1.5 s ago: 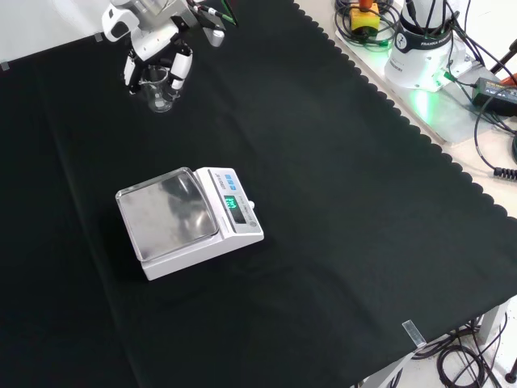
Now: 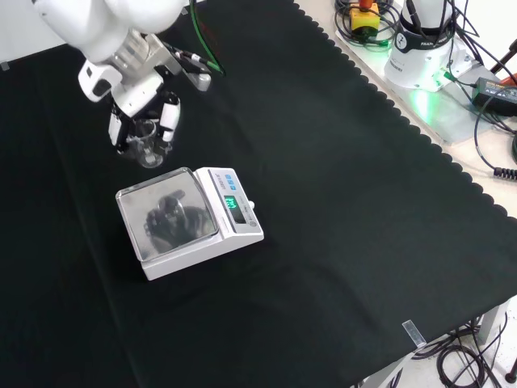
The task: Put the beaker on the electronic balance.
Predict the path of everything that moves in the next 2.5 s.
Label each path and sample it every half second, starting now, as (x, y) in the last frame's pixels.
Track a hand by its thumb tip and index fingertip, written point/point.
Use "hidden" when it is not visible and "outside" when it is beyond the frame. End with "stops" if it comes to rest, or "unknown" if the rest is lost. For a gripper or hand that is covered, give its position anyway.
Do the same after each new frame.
clear glass beaker: (147, 143) (165, 168) (177, 184) (182, 192) stops
five-fingered robot hand: (162, 150)/(129, 151) (180, 175)/(148, 182) (191, 193)/(160, 203) (199, 195)/(158, 209) (207, 179)/(145, 194) (207, 169)/(141, 182)

